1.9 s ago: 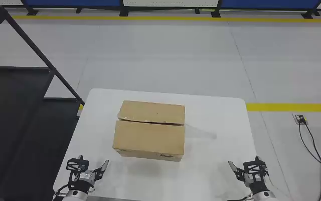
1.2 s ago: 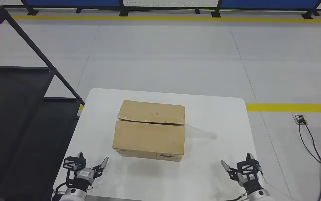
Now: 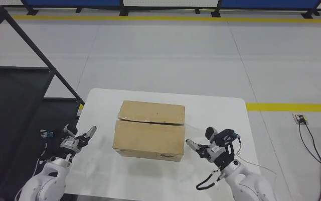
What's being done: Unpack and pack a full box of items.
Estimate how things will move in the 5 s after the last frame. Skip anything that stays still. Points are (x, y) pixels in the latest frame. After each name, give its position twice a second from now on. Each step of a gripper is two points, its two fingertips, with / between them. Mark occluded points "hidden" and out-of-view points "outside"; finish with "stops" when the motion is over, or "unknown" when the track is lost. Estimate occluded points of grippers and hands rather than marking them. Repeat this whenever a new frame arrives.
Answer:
robot's left gripper: (71, 125)/(96, 128) (82, 119)/(103, 122) (87, 119)/(108, 123) (99, 126)/(116, 139) (104, 145)/(119, 166) (104, 146)/(119, 166) (104, 146)/(119, 166) (104, 146)/(119, 166) (104, 146)/(119, 166) (105, 148)/(121, 168) (100, 143)/(116, 163)
robot's right gripper: (185, 142)/(209, 128) (180, 132)/(189, 127) (185, 134)/(183, 128) (186, 170)/(178, 152) (188, 161)/(180, 153) (189, 144)/(179, 144) (185, 111)/(181, 128) (182, 94)/(178, 112) (173, 77)/(179, 93) (170, 82)/(181, 95) (167, 78)/(175, 91)

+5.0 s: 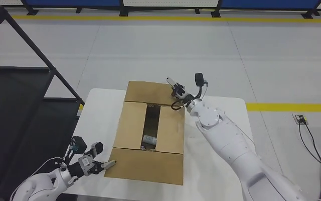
robot's left gripper: (100, 143)/(116, 163) (83, 132)/(104, 136) (95, 132)/(117, 138) (98, 134)/(120, 142) (91, 132)/(113, 141) (99, 136)/(121, 153) (93, 129)/(115, 138) (76, 135)/(100, 139) (83, 141)/(106, 144) (87, 140)/(110, 145) (59, 117)/(85, 124)
robot's right gripper: (167, 78)/(175, 91) (162, 79)/(166, 91) (144, 104)/(153, 114) (133, 115)/(147, 122) (129, 108)/(140, 118) (115, 103)/(125, 112) (110, 113)/(118, 117) (134, 97)/(136, 99) (153, 98)/(150, 98) (158, 103)/(155, 103) (167, 101)/(163, 102)

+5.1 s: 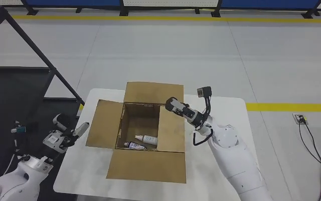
robot's left gripper: (65, 116)/(89, 125) (122, 120)/(138, 128) (125, 122)/(142, 129) (147, 134)/(164, 137) (159, 132)/(174, 133) (163, 125)/(177, 129) (173, 120)/(190, 126) (176, 119)/(193, 125) (176, 119)/(193, 125) (177, 120)/(195, 126) (178, 120)/(196, 126)
robot's right gripper: (173, 101)/(167, 101) (201, 116)/(193, 114) (201, 117)/(194, 115) (222, 130)/(211, 123) (233, 136)/(220, 128) (232, 135)/(220, 127) (239, 139)/(226, 130) (199, 134)/(196, 137) (197, 128)/(195, 132) (205, 126)/(203, 129) (199, 125)/(196, 133)

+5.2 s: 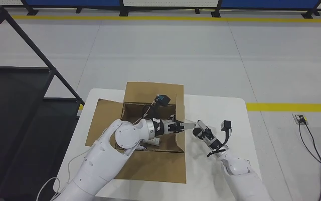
robot's left gripper: (178, 120)/(196, 125) (176, 119)/(194, 125) (180, 122)/(198, 129) (186, 123)/(205, 131) (190, 125)/(211, 133) (192, 127)/(212, 134) stops
robot's right gripper: (199, 120)/(195, 128) (208, 111)/(202, 119) (218, 112)/(212, 120) (225, 114)/(218, 122) (224, 117)/(218, 125) (223, 121)/(218, 128) (226, 123)/(222, 132) (231, 128)/(226, 139) (240, 127)/(234, 138) (256, 124)/(248, 136) (263, 125)/(250, 131)

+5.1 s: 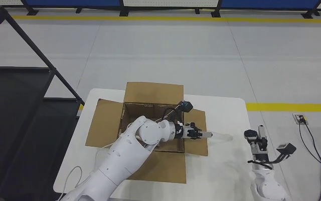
robot's left gripper: (192, 128)/(213, 135) (185, 111)/(205, 119) (119, 90)/(131, 91) (64, 111)/(65, 104) (64, 118)/(64, 111) (69, 120)/(70, 111) (73, 118)/(73, 107) (80, 118)/(81, 109) (81, 118)/(82, 110) (87, 119)/(89, 113) (89, 117)/(91, 111)
robot's right gripper: (263, 126)/(249, 130) (265, 117)/(252, 118) (196, 108)/(204, 99) (136, 125)/(159, 112) (137, 124)/(161, 113) (139, 131)/(162, 115) (142, 144)/(160, 123) (144, 149)/(161, 129) (146, 147)/(158, 132) (143, 142)/(156, 128) (142, 146)/(160, 127)

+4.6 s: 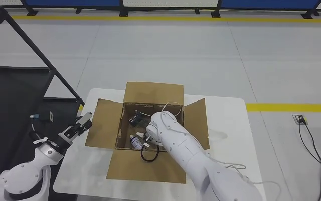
white bottle: (148, 139) (148, 139) (148, 139) (149, 139) (150, 140) (149, 137) (142, 126) (139, 117) (146, 119) (180, 133) (219, 150)
robot's left gripper: (87, 119)/(90, 113) (89, 117)/(91, 111) (89, 117)/(91, 111) (91, 118)/(95, 112) (90, 118)/(93, 112) (89, 117)/(91, 111) (93, 115)/(96, 110) (86, 112)/(88, 106) (76, 111)/(78, 103) (85, 110)/(87, 103) (90, 107)/(93, 100)
robot's right gripper: (142, 141)/(155, 127) (143, 146)/(160, 127) (143, 146)/(160, 127) (143, 148)/(161, 128) (148, 149)/(161, 134) (150, 142)/(154, 137) (144, 131)/(148, 127) (142, 128)/(147, 123) (150, 134)/(156, 129) (198, 128)/(206, 126) (230, 162)/(236, 164)

